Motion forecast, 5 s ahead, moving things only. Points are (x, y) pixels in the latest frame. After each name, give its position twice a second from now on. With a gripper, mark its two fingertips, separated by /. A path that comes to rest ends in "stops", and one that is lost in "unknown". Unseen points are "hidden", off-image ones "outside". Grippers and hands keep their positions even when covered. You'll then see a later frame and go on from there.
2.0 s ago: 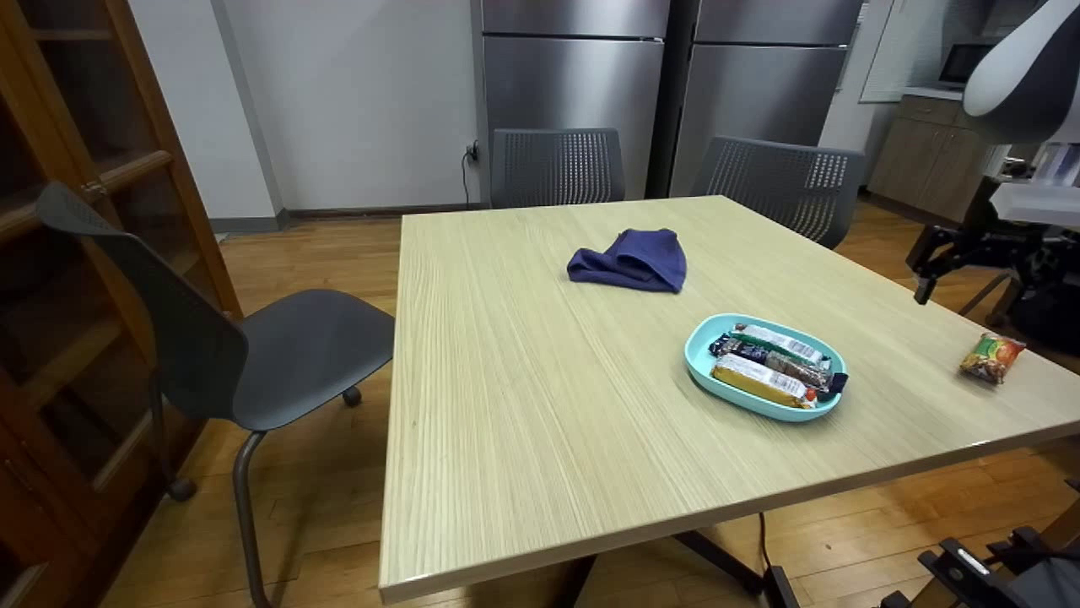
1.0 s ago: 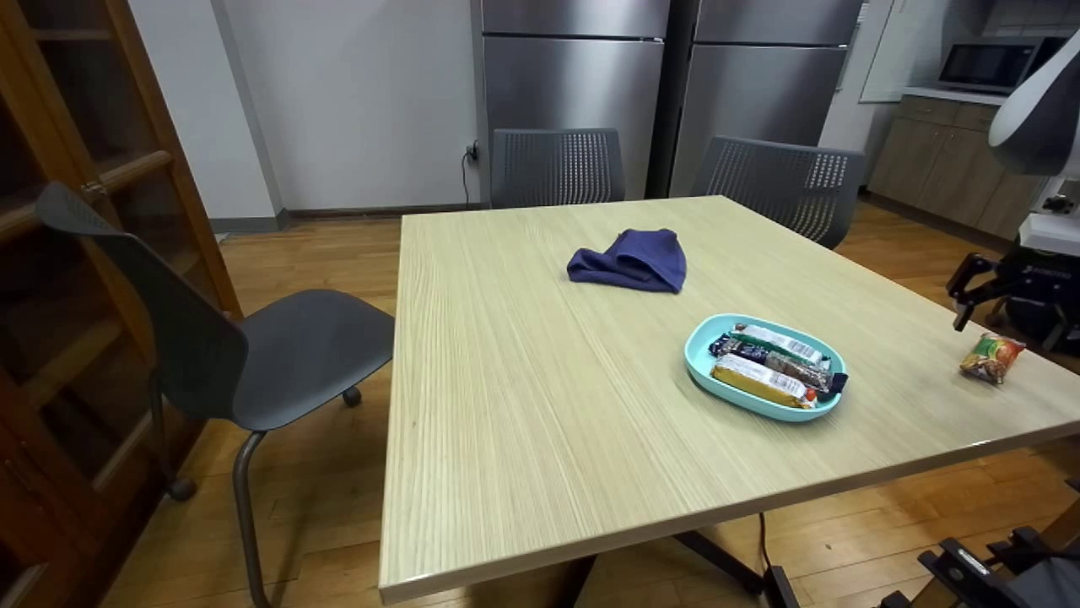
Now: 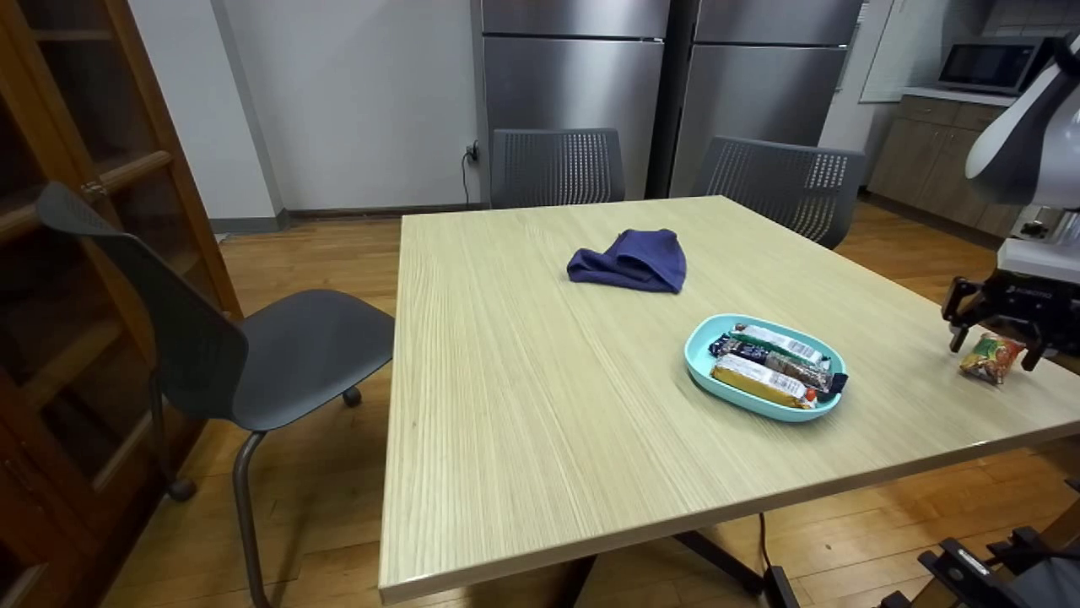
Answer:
orange and green snack packet: (992, 358) (985, 354) (952, 335) (892, 306) (827, 307) (766, 316) (733, 320) (725, 326) (719, 332) stops
gripper: (1025, 365)/(956, 350) (998, 365)/(963, 357) (962, 342)/(930, 335) (899, 311)/(869, 304) (832, 311)/(804, 306) (771, 320)/(743, 317) (737, 326)/(709, 320) (732, 331)/(704, 325) (730, 342)/(703, 334) (737, 335)/(691, 321) (749, 303)/(689, 287)

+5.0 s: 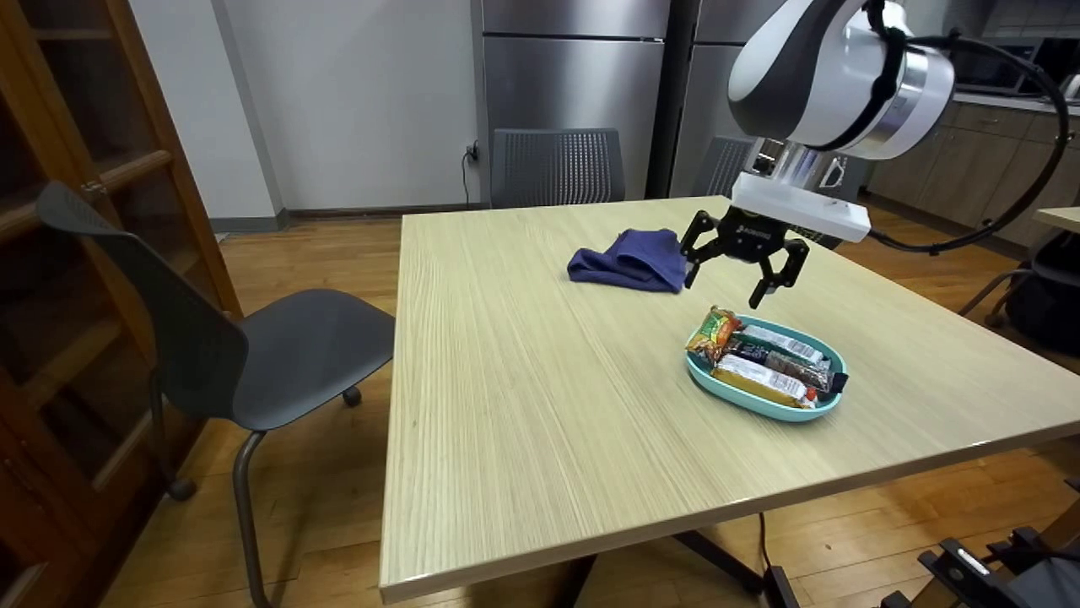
gripper: (749, 303)/(689, 287) (753, 280)/(697, 273) (738, 259)/(687, 254) (737, 260)/(686, 255) (738, 260)/(686, 255) (735, 274)/(685, 272) (724, 264)/(681, 274) (703, 260)/(664, 277) (689, 256)/(652, 274) stops

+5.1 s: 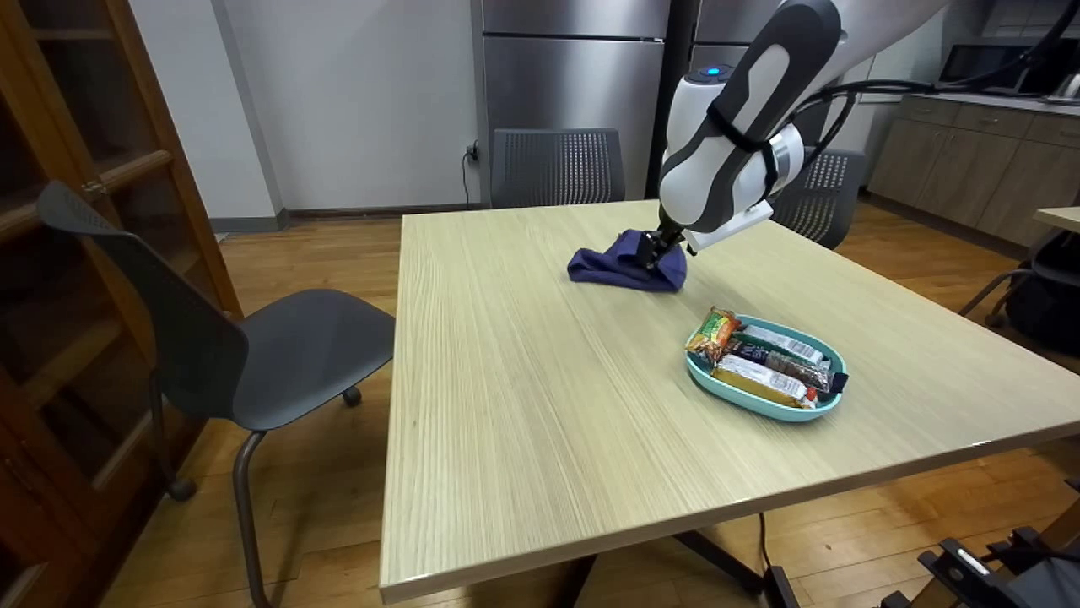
navy blue cloth: (633, 263) (633, 263) (634, 263) (634, 263) (637, 258) (639, 253) (644, 252) (650, 253) (656, 253) (664, 253) (675, 254)
gripper: (688, 252)/(652, 273) (681, 259)/(658, 273) (670, 269)/(668, 270) (667, 267)/(666, 268) (668, 241)/(667, 241) (674, 232)/(673, 233) (680, 240)/(679, 240) (692, 242)/(691, 243) (696, 239)/(695, 239) (701, 221)/(700, 222) (713, 220)/(713, 221)

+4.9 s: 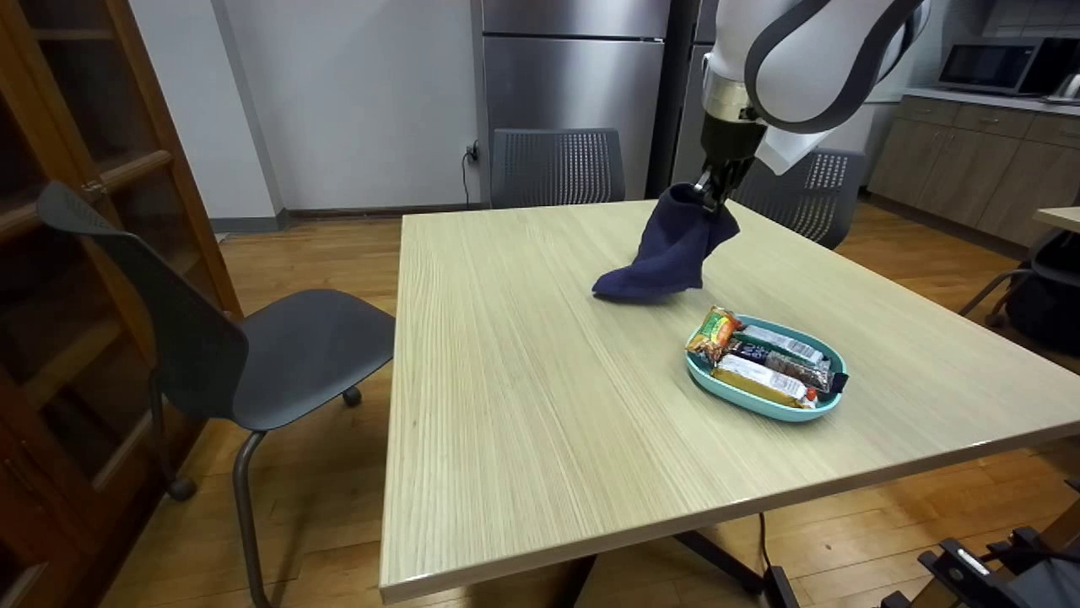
navy blue cloth: (673, 252) (680, 260) (682, 253) (688, 249) (708, 252) (725, 253) (741, 262) (757, 275) (774, 288) (789, 305) (801, 320)
gripper: (710, 216)/(710, 217) (718, 228)/(717, 229) (713, 213)/(712, 214) (716, 205)/(715, 205) (746, 201)/(746, 202) (768, 203)/(767, 204) (795, 211)/(793, 212) (816, 240)/(815, 241) (857, 252)/(856, 254) (895, 268)/(894, 269) (909, 292)/(908, 293)

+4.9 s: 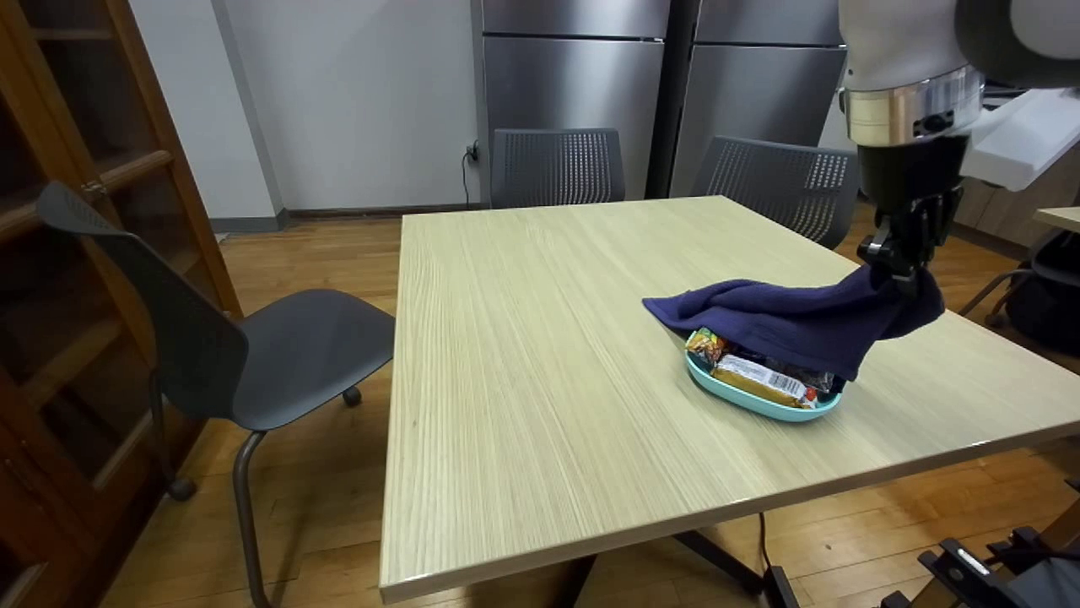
navy blue cloth: (802, 319) (800, 328) (796, 334) (795, 343) (790, 351) stops
gripper: (909, 289)/(908, 290) (910, 304)/(909, 305) (913, 325)/(912, 326) (902, 295)/(882, 315) (859, 257)/(811, 292) (798, 263)/(751, 292) (752, 282)/(709, 311) (733, 299)/(685, 319) (735, 305)/(678, 311) (735, 301)/(676, 299) (723, 316)/(663, 308)

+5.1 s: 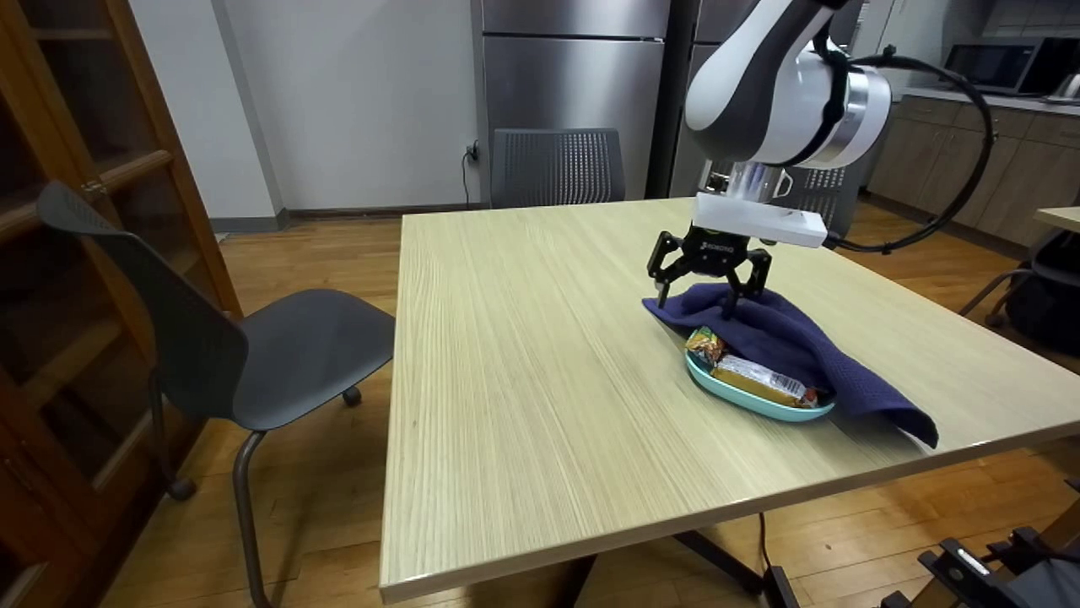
gripper: (722, 316)/(662, 307) (720, 312)/(662, 302) (718, 309)/(661, 299) (712, 313)/(665, 305) (696, 314)/(683, 312) (690, 314)/(689, 314) (698, 311)/(676, 307) (720, 306)/(671, 308) (738, 320)/(693, 334) (756, 325)/(717, 349) (761, 324)/(726, 354)

